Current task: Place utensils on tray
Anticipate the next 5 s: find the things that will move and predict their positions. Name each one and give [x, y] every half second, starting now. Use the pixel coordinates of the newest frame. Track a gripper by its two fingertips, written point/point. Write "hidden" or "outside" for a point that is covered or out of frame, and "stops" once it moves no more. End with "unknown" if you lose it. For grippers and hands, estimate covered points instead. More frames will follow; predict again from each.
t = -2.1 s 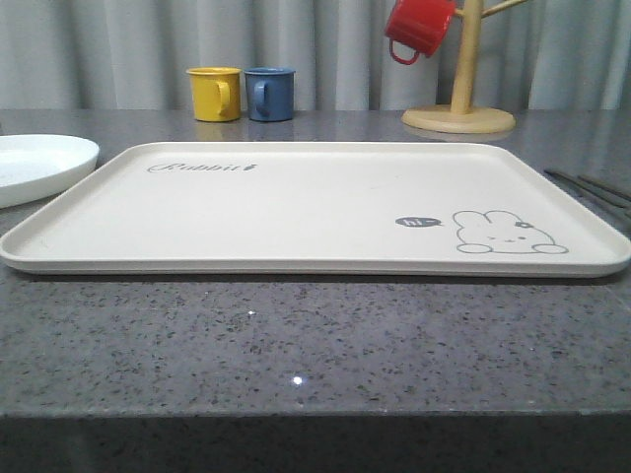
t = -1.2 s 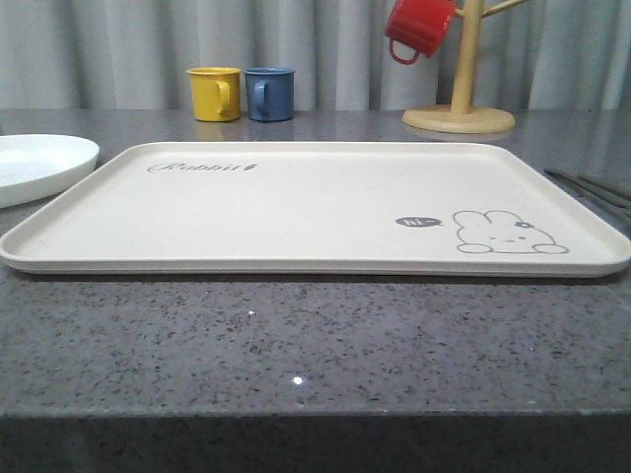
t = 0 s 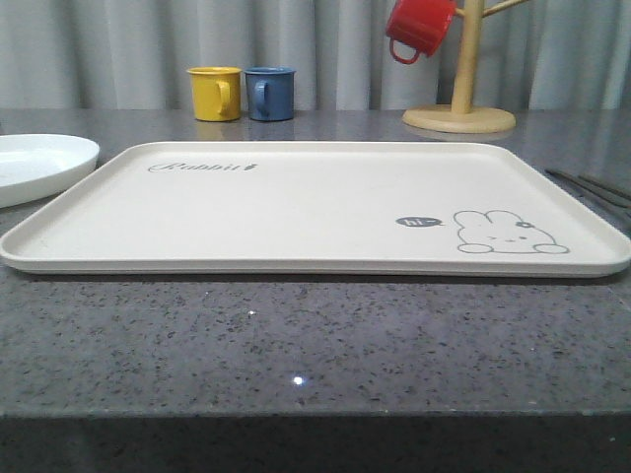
white plate: [41, 169] [41, 169] [41, 169] [41, 169] [41, 169] [48, 168] [80, 169] [131, 171] [182, 174] [189, 194] [189, 199]
robot's left gripper: outside outside outside outside outside outside outside outside [112, 115]/[113, 115] [106, 148]/[123, 145] [70, 36]/[101, 28]

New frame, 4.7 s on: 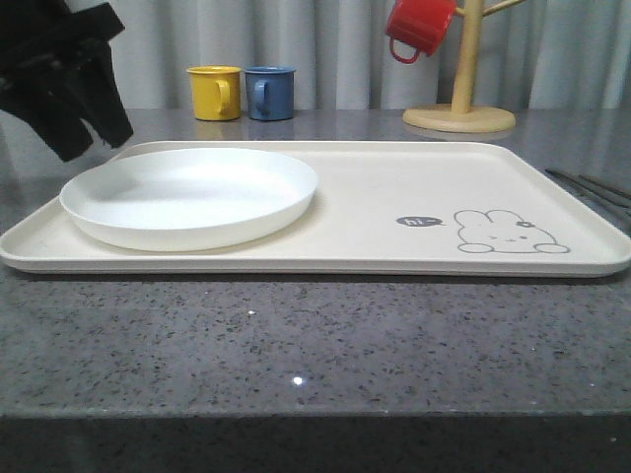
metal fork: [592, 191] [592, 191] [592, 191] [592, 191] [592, 191] [592, 191] [592, 191] [591, 190] [582, 159] [465, 144] [416, 187]
robot's left gripper: [95, 137]/[125, 130] outside outside outside outside outside outside outside outside outside outside
robot's right gripper: outside outside outside outside outside outside [611, 178]/outside [619, 205]/outside [628, 167]/outside [457, 133]/[466, 134] [392, 191]/[401, 192]

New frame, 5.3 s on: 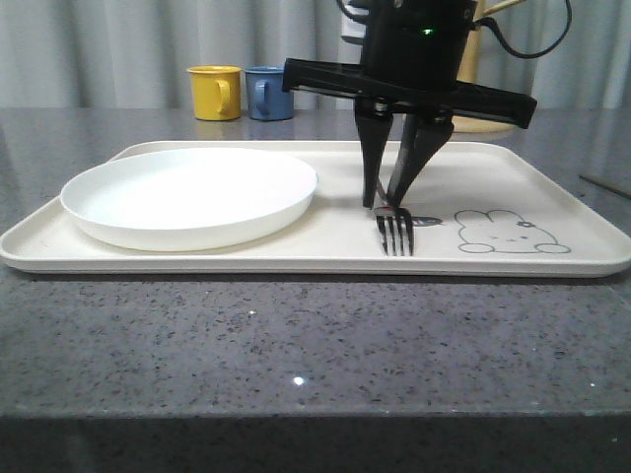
pair of metal chopsticks: [607, 187] [607, 187] [607, 187] [607, 187] [607, 187] [611, 184] [578, 146] [512, 177] [456, 213] stops
robot's right gripper: [381, 190]/[404, 194] [458, 63]/[496, 62] outside outside outside outside outside [478, 174]/[497, 179] [450, 198]/[491, 208] [589, 102]/outside outside

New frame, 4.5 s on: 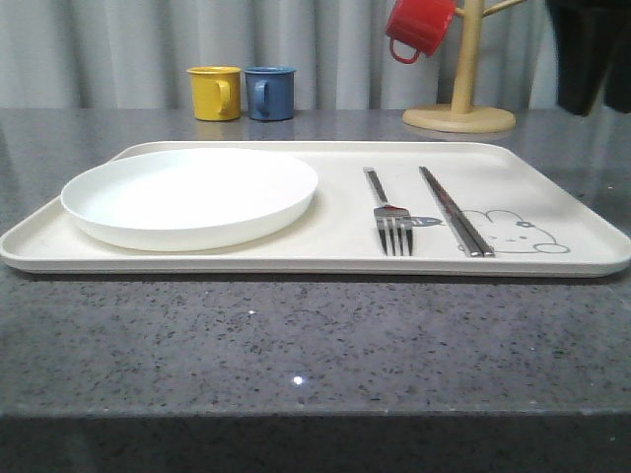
metal spoon: hidden hidden hidden hidden hidden [610, 108] [538, 173] [536, 197] [535, 212] stops
robot's right gripper: [589, 102]/outside outside outside outside outside outside [533, 164]/[542, 165] [525, 191]/[542, 194] [526, 135]/[565, 141] outside outside

